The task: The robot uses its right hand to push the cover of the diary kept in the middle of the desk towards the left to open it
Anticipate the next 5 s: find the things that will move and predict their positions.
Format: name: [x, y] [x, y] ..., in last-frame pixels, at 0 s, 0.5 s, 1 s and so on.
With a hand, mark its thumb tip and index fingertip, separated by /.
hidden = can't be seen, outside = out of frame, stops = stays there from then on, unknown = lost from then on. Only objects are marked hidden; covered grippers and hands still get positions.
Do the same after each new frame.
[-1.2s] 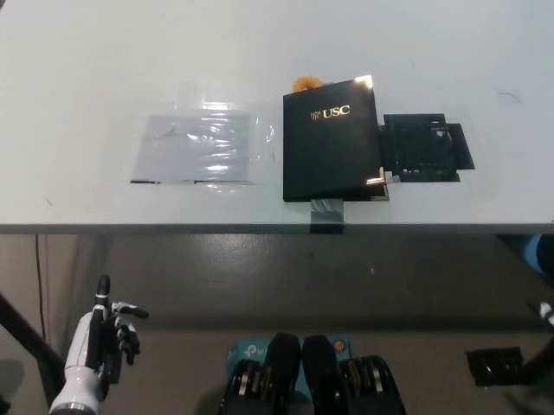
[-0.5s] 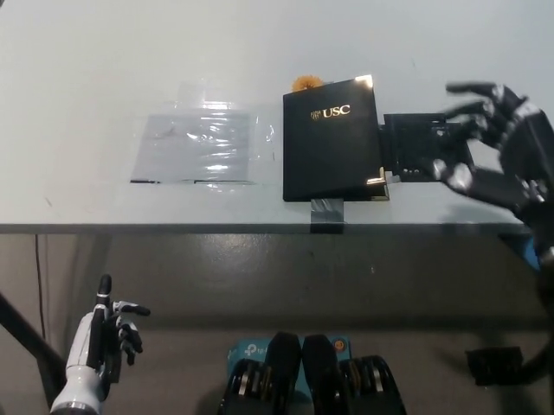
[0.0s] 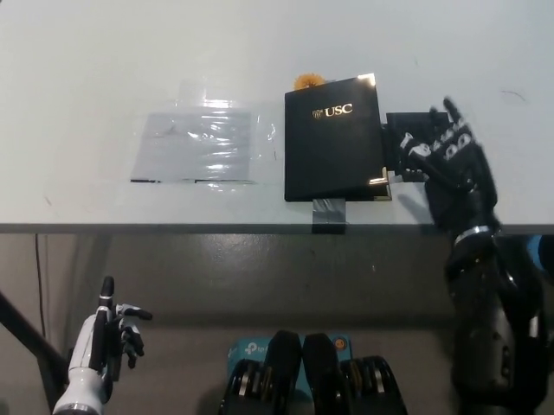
black USC diary: [334, 141] [334, 141] [334, 141] [331, 137] [327, 137] [319, 135] [305, 135] [300, 136] [296, 137] stops
left robot hand: [152, 316]/[109, 277] [155, 316]/[112, 277] [161, 325]/[119, 285] [168, 327]/[126, 286] [176, 321]/[136, 279] [182, 319]/[144, 277] [186, 317]/[149, 273] [189, 312]/[154, 267] [191, 315]/[156, 268] [192, 319]/[158, 271] [192, 329]/[158, 284]
right robot hand: [398, 128]/[447, 99] [399, 150]/[438, 155] [369, 154]/[408, 162] [337, 129]/[380, 132] [325, 130]/[371, 125] [264, 146]/[316, 125] [233, 186]/[281, 129] [259, 219]/[278, 144] [269, 225]/[271, 146] [272, 224]/[262, 144] [327, 144]/[339, 21]

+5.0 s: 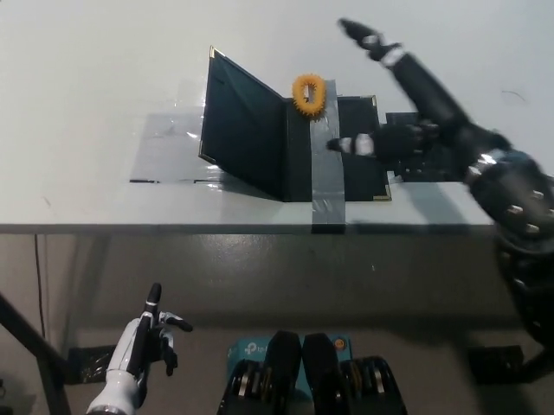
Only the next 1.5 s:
left robot hand: [192, 329]/[158, 284] [171, 329]/[135, 285] [161, 329]/[122, 286] [157, 327]/[117, 284]
right robot hand: [327, 144]/[339, 21] [503, 201]/[551, 150] outside outside

